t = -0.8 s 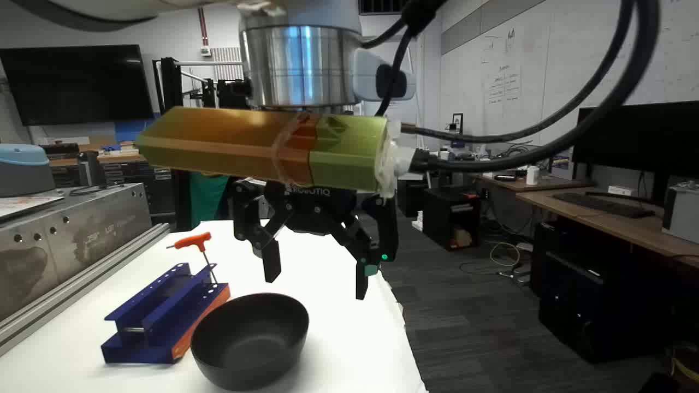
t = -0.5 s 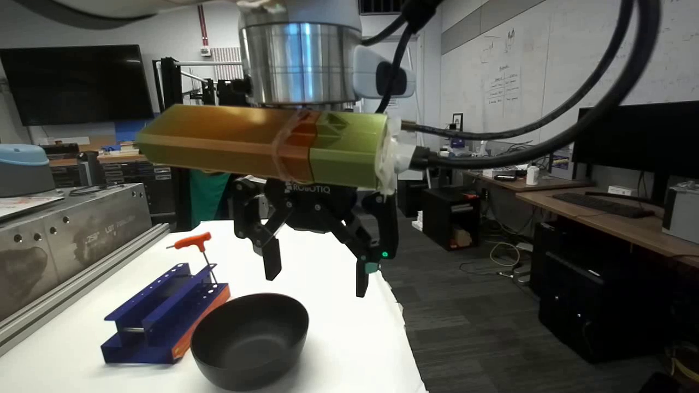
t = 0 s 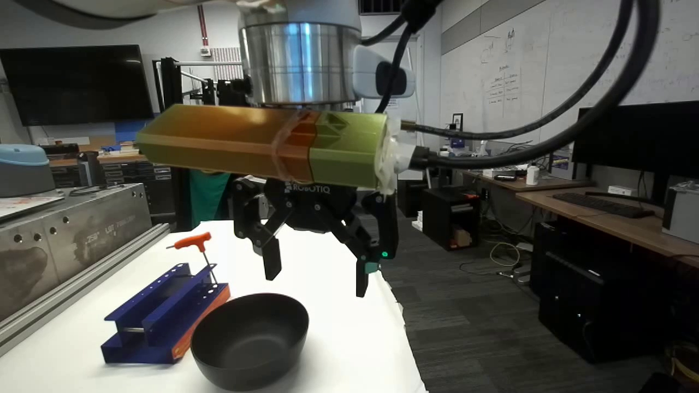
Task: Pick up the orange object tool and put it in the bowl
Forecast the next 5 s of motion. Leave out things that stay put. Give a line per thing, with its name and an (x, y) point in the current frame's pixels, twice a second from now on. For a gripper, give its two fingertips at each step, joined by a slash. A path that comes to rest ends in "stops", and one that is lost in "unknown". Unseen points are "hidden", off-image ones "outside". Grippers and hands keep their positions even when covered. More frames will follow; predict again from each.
orange T-handle hex key: (200, 254) (200, 254) (200, 254) (200, 254) (200, 254) (200, 254) (198, 255) (198, 255) (196, 249) (214, 227) (247, 226)
gripper: (359, 294)/(277, 280) (338, 276)/(258, 271) (237, 226)/(174, 241) (227, 249)/(180, 258) (207, 263)/(170, 263) (207, 251)/(175, 246) (205, 238)/(184, 227) (210, 251)/(200, 244) (208, 245)/(204, 243) (215, 212)/(212, 210) (265, 208)/(261, 209)

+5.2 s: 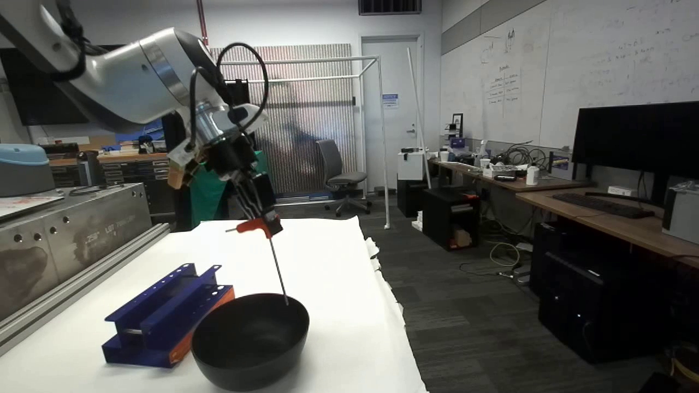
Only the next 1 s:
orange T-handle hex key: (262, 245) (268, 292) (256, 311)
gripper: (278, 233)/(275, 235) (284, 282)/(280, 284) (281, 286)/(269, 290)

